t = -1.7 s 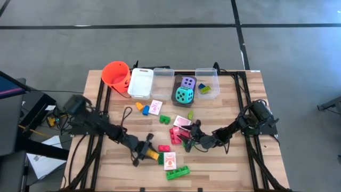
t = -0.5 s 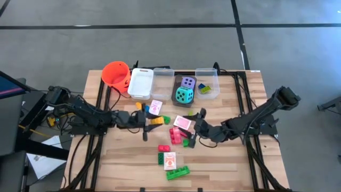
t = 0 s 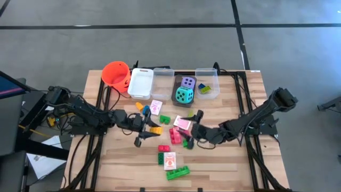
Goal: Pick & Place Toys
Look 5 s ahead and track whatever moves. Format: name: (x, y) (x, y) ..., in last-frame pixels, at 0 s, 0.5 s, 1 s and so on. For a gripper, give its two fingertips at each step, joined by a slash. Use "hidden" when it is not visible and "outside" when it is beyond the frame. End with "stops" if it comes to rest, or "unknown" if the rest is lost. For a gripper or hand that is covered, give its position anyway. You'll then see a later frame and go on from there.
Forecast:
yellow toy brick: (156, 131) (156, 132) (159, 134) (165, 141) (166, 141) (167, 140) (173, 130) (188, 109) (202, 88) hidden (212, 82)
robot's left gripper: (162, 129)/(160, 135) (162, 130)/(160, 135) (167, 133)/(165, 138) (171, 141)/(169, 146) (171, 141)/(169, 145) (172, 137)/(170, 143) (157, 125)/(155, 132) (148, 116)/(148, 122) stops
robot's right gripper: (176, 131)/(180, 120) (167, 142)/(169, 132) (165, 144)/(166, 133) (166, 144)/(167, 134) (165, 142)/(165, 136) (166, 139)/(166, 135) (172, 128)/(174, 125) (180, 102)/(182, 100) (207, 84)/(210, 83) (207, 77)/(213, 75) (193, 92)/(201, 86)

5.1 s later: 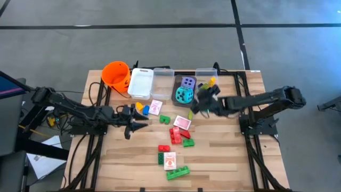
long green toy brick: (178, 173) (178, 173) (178, 173) (178, 173) (179, 175) (180, 177) (181, 178) (180, 178) (180, 180) (179, 181) (177, 180)
small red toy brick: (164, 148) (164, 148) (164, 148) (164, 148) (163, 152) (162, 157) (155, 145) (150, 134) stops
dark green toy brick: (161, 158) (161, 158) (161, 158) (161, 158) (160, 162) (160, 168) stops
robot's left gripper: (149, 120)/(148, 125) (156, 124)/(156, 130) (157, 140)/(153, 150) (159, 147)/(153, 158) (163, 155)/(156, 165) (158, 160)/(150, 170) (151, 138)/(147, 149) (159, 141)/(155, 153) (159, 139)/(156, 152) stops
robot's right gripper: (192, 96)/(199, 90) (190, 124)/(196, 115) (185, 134)/(192, 126) (182, 135)/(187, 127) (182, 139)/(187, 130) (182, 139)/(187, 131) (182, 139)/(187, 131) (180, 157)/(182, 147) (186, 175)/(183, 164) (187, 182)/(184, 171) (181, 181)/(179, 171)

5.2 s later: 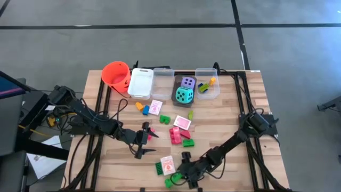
long green toy brick: (175, 178) (170, 148) (176, 133) (188, 121) (185, 119) (180, 122) (178, 120) (177, 119) (175, 118) (175, 117) (173, 109)
dark green toy brick: (159, 169) (150, 158) stops
red and white card box: (168, 165) (161, 135) (159, 124) stops
pink card box: (182, 123) (182, 122) (185, 116) stops
large red toy block: (175, 135) (175, 134) (176, 121) stops
red sloped toy brick: (185, 134) (185, 133) (189, 126) (189, 126) (189, 126) hidden hidden hidden hidden hidden hidden
small green toy brick: (188, 143) (189, 142) (196, 134) (194, 134) (194, 134) (194, 134) hidden hidden hidden hidden hidden
robot's left gripper: (159, 138)/(156, 150) (158, 137)/(156, 150) (158, 133)/(157, 146) (159, 130)/(159, 142) (164, 116)/(167, 122) (168, 117)/(167, 121) (168, 117)/(168, 121) (170, 115)/(170, 119) (169, 117)/(170, 120) (170, 117)/(170, 119) (169, 112)/(170, 115)
robot's right gripper: (179, 173)/(178, 165) (176, 148)/(178, 143) (179, 137)/(182, 132) (189, 124)/(193, 119) (188, 123)/(191, 117) (183, 125)/(186, 119) (182, 124)/(185, 118) (178, 122)/(181, 116) (178, 121)/(181, 115) (178, 121)/(181, 115) (175, 124)/(181, 113)

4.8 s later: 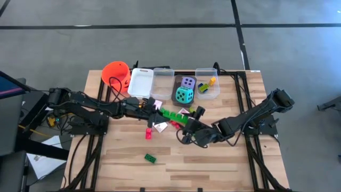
long green toy brick: (175, 116) (169, 98) (160, 87) (158, 90) (162, 90) stops
small red toy brick: (149, 134) (149, 134) (149, 134) (149, 134) (149, 134) (149, 134) (149, 134) (147, 135) (144, 138) (143, 138) (152, 132)
robot's left gripper: (170, 116)/(170, 119) (164, 98)/(166, 101) (156, 84)/(160, 88) (163, 97)/(166, 105) (154, 123)/(152, 132) (152, 128)/(144, 135) (152, 130)/(143, 136) (145, 131)/(137, 137) (149, 132)/(143, 141) (143, 134)/(139, 140) (148, 132)/(146, 137)

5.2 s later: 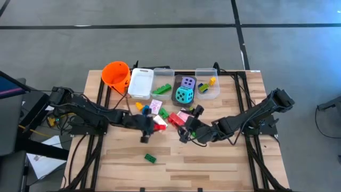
small red toy brick: (159, 127) (160, 108) (160, 88) (163, 88) (165, 93) stops
green arch toy brick: (164, 113) (164, 113) (164, 113) (164, 113) (164, 113) (164, 113) (164, 113) (164, 113) (165, 110) (165, 96) (165, 79)
robot's left gripper: (159, 125)/(159, 129) (156, 87)/(160, 91) (158, 80)/(161, 83) (162, 81)/(166, 87) (169, 109)/(168, 118) (167, 111)/(164, 120) (165, 106)/(163, 115) (166, 109)/(163, 117) (164, 112)/(162, 116) (165, 109)/(165, 109) (168, 82)/(168, 83)

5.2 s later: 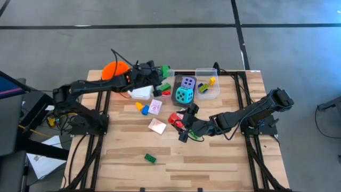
red and white card box: (157, 126) (157, 126) (157, 126) (157, 126) (157, 126) (157, 126) (158, 126) (158, 122) (159, 122) (168, 119) (166, 100)
green arch toy brick: (165, 71) (166, 78) (163, 82) stops
robot's left gripper: (166, 77)/(167, 77) (166, 76)/(167, 80) (163, 87)/(164, 93) (154, 114)/(153, 120) (156, 127)/(154, 134) (157, 125)/(153, 136) (159, 121)/(155, 134) (160, 122)/(157, 134) (162, 123)/(161, 131) (166, 124)/(166, 126) (170, 100)/(171, 102)
robot's right gripper: (172, 124)/(176, 113) (172, 124)/(176, 113) (172, 125)/(176, 114) (172, 126)/(176, 115) (173, 131)/(177, 119) (173, 126)/(177, 115) stops

